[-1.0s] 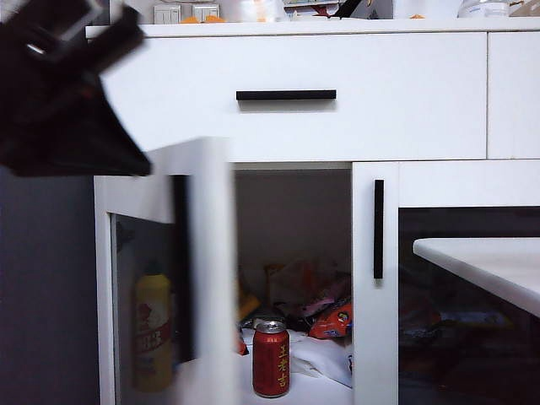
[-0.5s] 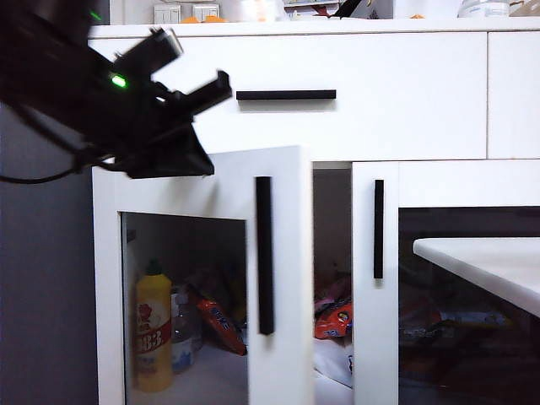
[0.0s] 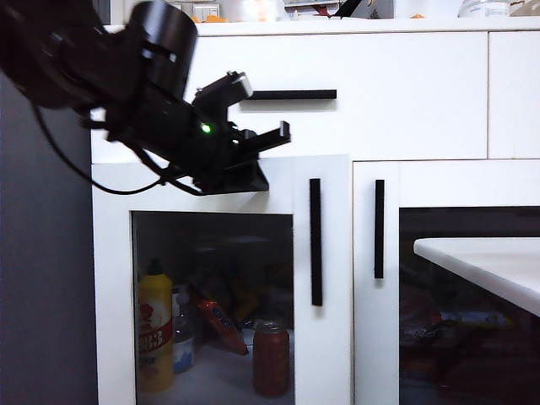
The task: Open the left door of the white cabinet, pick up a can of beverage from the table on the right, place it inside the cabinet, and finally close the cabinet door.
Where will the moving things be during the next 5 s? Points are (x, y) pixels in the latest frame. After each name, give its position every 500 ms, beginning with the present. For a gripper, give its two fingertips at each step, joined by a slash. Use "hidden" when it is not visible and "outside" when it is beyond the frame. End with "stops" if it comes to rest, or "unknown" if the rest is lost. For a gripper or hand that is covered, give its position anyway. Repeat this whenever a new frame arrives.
robot's left gripper: (267, 188)/(268, 188) (272, 184)/(273, 183) (262, 178)/(263, 178) (239, 51)/(240, 51) outside outside outside outside outside outside outside
robot's right gripper: outside outside outside outside outside (507, 7)/(508, 8) (467, 191)/(468, 191) (486, 225)/(487, 225) outside outside outside

